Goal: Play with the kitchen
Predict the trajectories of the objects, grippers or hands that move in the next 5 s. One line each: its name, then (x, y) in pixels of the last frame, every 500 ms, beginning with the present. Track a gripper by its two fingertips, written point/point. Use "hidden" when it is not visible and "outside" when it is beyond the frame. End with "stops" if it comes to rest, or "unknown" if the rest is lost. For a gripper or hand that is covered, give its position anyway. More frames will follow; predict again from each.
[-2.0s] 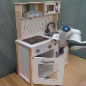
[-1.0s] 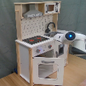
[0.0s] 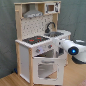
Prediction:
gripper: (57, 39)/(65, 40) (54, 40)/(62, 41) (52, 40)/(59, 42) (50, 41)/(57, 42) (51, 42)/(57, 42) (52, 44)/(58, 43) (55, 45)/(60, 44) (58, 45)/(64, 45) (61, 46)/(67, 45) (62, 45)/(68, 44) (60, 44)/(66, 43)

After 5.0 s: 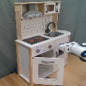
gripper: (60, 44)/(66, 43) (57, 44)/(63, 43) (55, 45)/(60, 43) (53, 47)/(58, 45) (51, 46)/(56, 45) (49, 47)/(54, 45) (48, 48)/(52, 46) (50, 47)/(50, 47) stops

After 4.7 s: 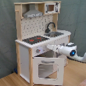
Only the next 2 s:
gripper: (50, 47)/(50, 47) (50, 47)/(50, 47) (50, 47)/(50, 47) (50, 47)/(50, 47) (48, 45)/(51, 49)

